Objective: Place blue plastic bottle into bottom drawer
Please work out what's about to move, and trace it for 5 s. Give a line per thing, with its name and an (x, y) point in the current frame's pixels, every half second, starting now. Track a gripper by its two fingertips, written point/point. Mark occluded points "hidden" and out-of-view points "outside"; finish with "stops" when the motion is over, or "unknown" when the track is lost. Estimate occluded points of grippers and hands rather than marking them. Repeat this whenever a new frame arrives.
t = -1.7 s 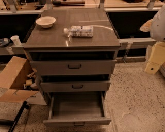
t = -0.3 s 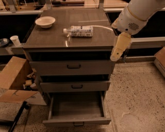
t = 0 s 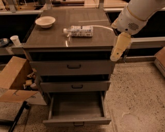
robot gripper with yellow fingers: (113, 60)/(112, 26) (110, 55)/(109, 24) (103, 49)/(104, 20) (95, 42)/(98, 16) (88, 36)/(91, 12) (84, 37)/(89, 16) (81, 38)/(86, 19) (81, 41)/(84, 24) (81, 39)/(83, 26) (81, 36)/(83, 26) (82, 37)/(84, 25)

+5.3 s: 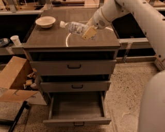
clear plastic bottle with blue label: (79, 30) (78, 37) (78, 39) (84, 49) (88, 65) (88, 81) (87, 93) (87, 96) (88, 98) (88, 101) (87, 102)
robot gripper with yellow fingers: (84, 38)/(86, 27) (82, 45)/(85, 33) (82, 47)/(85, 35) (87, 56)/(89, 45) (91, 73)/(93, 62) (89, 88)/(92, 78) (88, 101)/(90, 91) (88, 103)/(90, 94) (88, 105)/(90, 97) (88, 107)/(90, 99) (87, 108)/(89, 101)

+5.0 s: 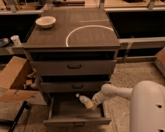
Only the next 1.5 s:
clear plastic bottle with blue label: (87, 102) (86, 103) (85, 104) (85, 105)
robot gripper with yellow fingers: (87, 108)/(89, 101) (87, 108)/(89, 102) (85, 109)/(87, 103) (85, 110)/(87, 104)

